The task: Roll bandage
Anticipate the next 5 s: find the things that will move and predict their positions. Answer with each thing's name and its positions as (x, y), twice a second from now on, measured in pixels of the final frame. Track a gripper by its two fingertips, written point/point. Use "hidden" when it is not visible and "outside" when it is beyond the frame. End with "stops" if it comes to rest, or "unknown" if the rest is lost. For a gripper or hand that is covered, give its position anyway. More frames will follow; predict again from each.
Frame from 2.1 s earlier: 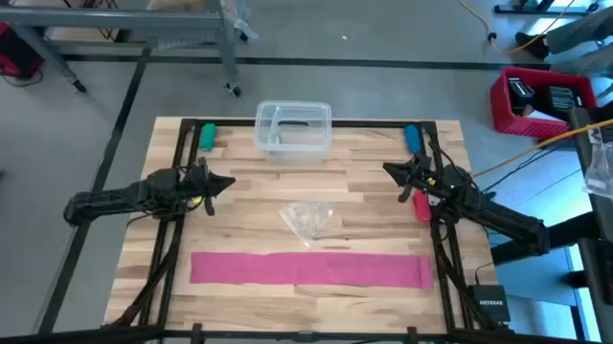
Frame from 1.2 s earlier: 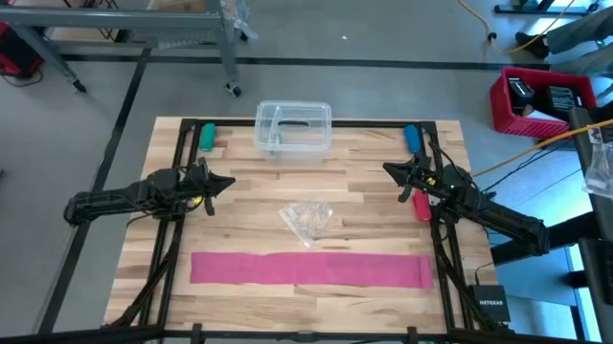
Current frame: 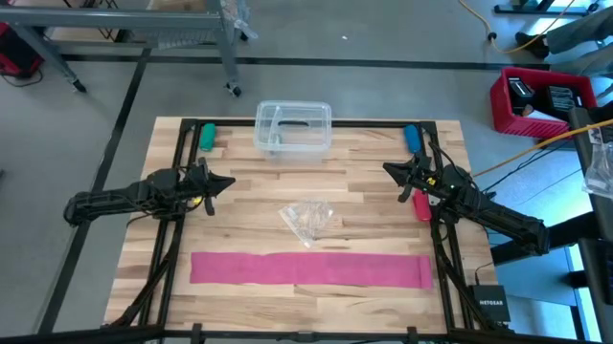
robot's left gripper: (236, 181)/(236, 181) (236, 181)/(236, 181) (236, 181)/(236, 181) (236, 181)/(236, 181) (236, 181)/(236, 181) (236, 178)/(236, 178) (236, 187)/(236, 187) (242, 185)/(242, 185) (251, 182)/(251, 182) stops
robot's right gripper: (383, 166)/(383, 165) (383, 166)/(383, 165) (383, 166)/(383, 165) (383, 166)/(383, 165) (383, 166)/(383, 165) (384, 165)/(384, 163) (390, 168)/(390, 166) (398, 169)/(398, 167) (389, 161)/(389, 159) (395, 212)/(395, 201) (418, 250)/(423, 238)

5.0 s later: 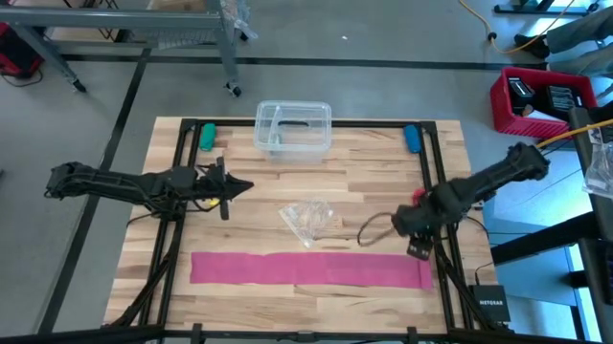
pink bandage: (311, 269) (311, 269) (311, 269) (313, 269) (316, 271) (312, 270) (297, 263) (288, 260) stops
robot's left gripper: (254, 186)/(254, 186) (255, 186)/(255, 186) (254, 186)/(254, 187) (254, 186)/(254, 187) (254, 187)/(254, 187) (255, 173)/(255, 173) (287, 178)/(287, 178) (311, 180)/(312, 183) (316, 184)/(318, 192) stops
robot's right gripper: (418, 250)/(423, 238) (419, 279)/(424, 267) (415, 272)/(426, 263) (422, 269)/(432, 261) (417, 270)/(423, 264) (399, 257)/(402, 249) (359, 212)/(358, 203) (326, 197)/(325, 189) (321, 199)/(319, 191) (320, 200)/(318, 192) (317, 204)/(315, 196)

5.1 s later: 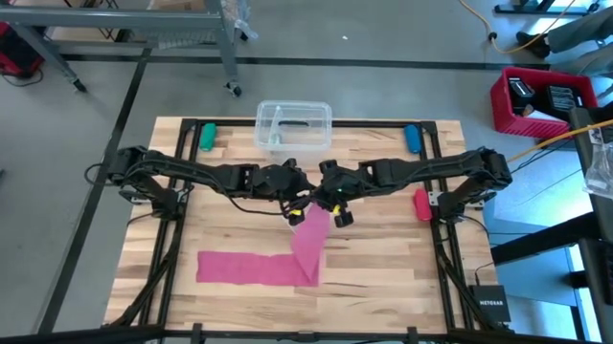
pink bandage: (284, 260) (287, 255) (290, 247) (294, 234) (291, 241) (287, 249) (286, 250) (286, 250) (287, 249) stops
robot's left gripper: (317, 189)/(319, 195) (316, 193)/(316, 193) (309, 165)/(309, 165) (306, 146)/(307, 147) (309, 166)/(309, 167) (311, 175)/(311, 175) (313, 180)/(313, 181) (314, 179)/(314, 180) (306, 162)/(308, 169) (299, 159)/(303, 171) (310, 157)/(314, 167)
robot's right gripper: (317, 203)/(315, 196) (332, 197)/(330, 183) (362, 183)/(364, 166) (347, 184)/(349, 168) (348, 177)/(350, 159) (343, 187)/(343, 170) (329, 198)/(329, 182) (329, 196)/(329, 185) (330, 189)/(331, 179) (335, 169)/(339, 159) (333, 169)/(338, 159)

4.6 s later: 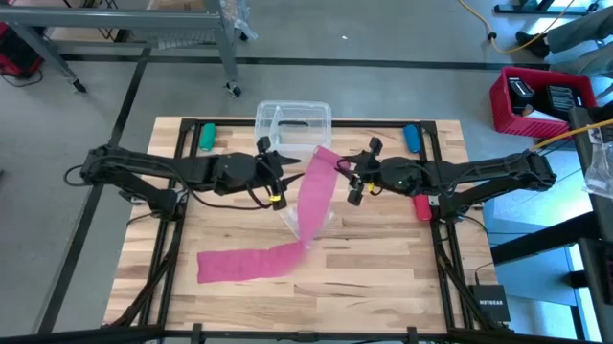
robot's left gripper: (300, 161)/(304, 172) (309, 154)/(314, 164) (310, 154)/(314, 164) (303, 171)/(306, 181) (307, 180)/(308, 190) (309, 182)/(311, 192) (309, 177)/(311, 193) (315, 183)/(315, 200) (314, 188)/(314, 196) (313, 193)/(313, 200) (339, 205)/(337, 213)
robot's right gripper: (335, 168)/(339, 159) (333, 169)/(337, 160) (334, 169)/(338, 160) (325, 191)/(327, 182) (321, 194)/(323, 185) (321, 196)/(322, 186) (321, 196)/(322, 186) (319, 197)/(321, 187) (319, 200)/(320, 190) (341, 211)/(340, 195) (371, 220)/(372, 203)

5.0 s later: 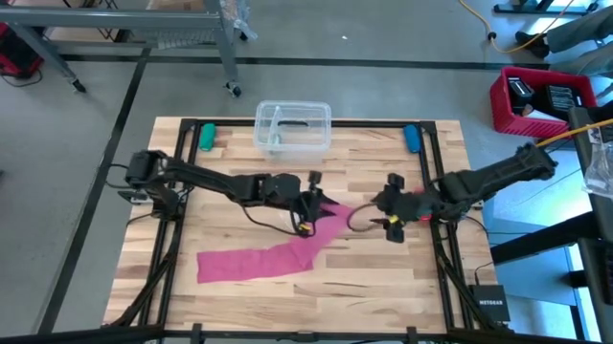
clear plastic bag: (306, 221) (306, 221) (306, 221) (305, 220) (304, 220) (304, 220) (304, 219) (304, 217) (302, 211) (299, 210) (295, 210)
robot's left gripper: (339, 205)/(337, 213) (345, 231)/(341, 238) (345, 226)/(342, 235) (345, 218)/(343, 231) (326, 212)/(327, 223) (325, 223)/(327, 232) (331, 211)/(333, 220) (324, 214)/(326, 223) (313, 232)/(314, 241) (298, 237)/(301, 245) (290, 239)/(293, 248)
robot's right gripper: (371, 220)/(372, 203) (365, 230)/(368, 214) (357, 234)/(360, 218) (363, 231)/(366, 216) (363, 231)/(366, 216) (357, 226)/(361, 211) (346, 242)/(349, 228) (346, 233)/(348, 216) (347, 217)/(347, 200) (331, 225)/(331, 209) (347, 215)/(347, 200)

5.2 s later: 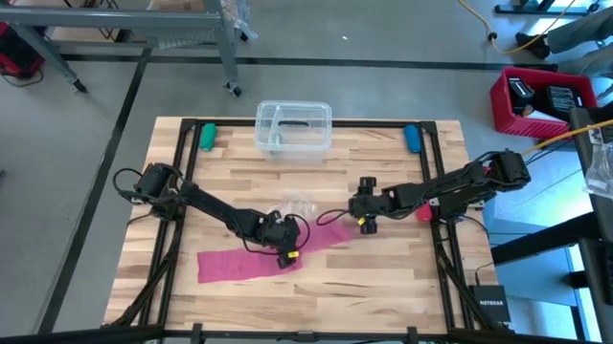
pink bandage: (278, 255) (273, 257) (273, 257) (273, 257) (273, 257) (273, 257) (273, 257) (272, 255) (269, 254) (262, 258) (254, 262)
clear plastic bag: (293, 209) (292, 209) (292, 209) (292, 209) (292, 209) (292, 209) (292, 209) (291, 209) (280, 216) (270, 217) (270, 217)
robot's left gripper: (287, 241)/(289, 249) (287, 240)/(290, 249) (287, 239)/(290, 248) (287, 239)/(290, 248) (287, 239)/(290, 247) (288, 238)/(291, 247) (289, 238)/(291, 247) (289, 239)/(291, 248) (275, 248)/(277, 256) stops
robot's right gripper: (354, 212)/(354, 197) (330, 228)/(328, 212) (331, 246)/(327, 230) (325, 246)/(323, 230) (331, 234)/(331, 218) (334, 227)/(334, 211) (326, 253)/(323, 236) (327, 232)/(329, 216) (333, 223)/(334, 208) (349, 213)/(350, 198) (345, 218)/(346, 203)

